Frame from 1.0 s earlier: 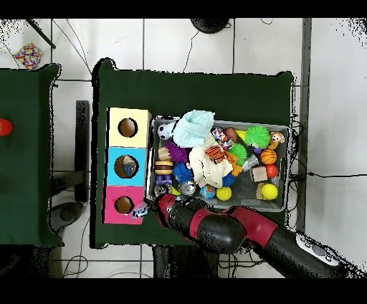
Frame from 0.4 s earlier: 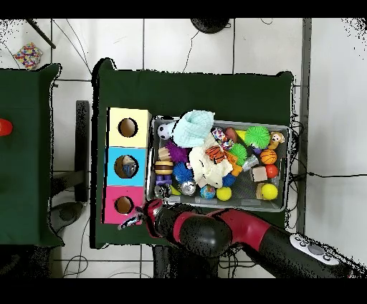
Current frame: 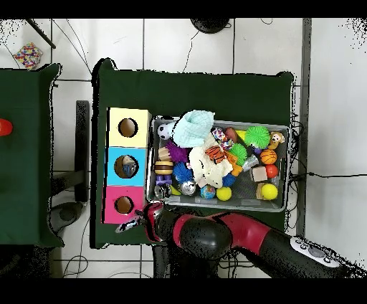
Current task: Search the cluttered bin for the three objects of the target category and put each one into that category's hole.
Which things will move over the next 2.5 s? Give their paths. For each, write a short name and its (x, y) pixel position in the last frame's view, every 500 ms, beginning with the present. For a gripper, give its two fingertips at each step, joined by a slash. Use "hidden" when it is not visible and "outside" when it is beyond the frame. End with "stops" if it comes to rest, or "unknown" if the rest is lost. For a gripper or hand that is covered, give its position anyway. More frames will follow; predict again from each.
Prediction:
blue patterned beanbag: (127, 225) (125, 227) (119, 224) (111, 212) (96, 215) (97, 217)
gripper: (139, 216)/(138, 213) (137, 218)/(136, 216) (133, 216)/(132, 213) (123, 205)/(122, 202) (108, 205)/(107, 203) (109, 208)/(109, 206)

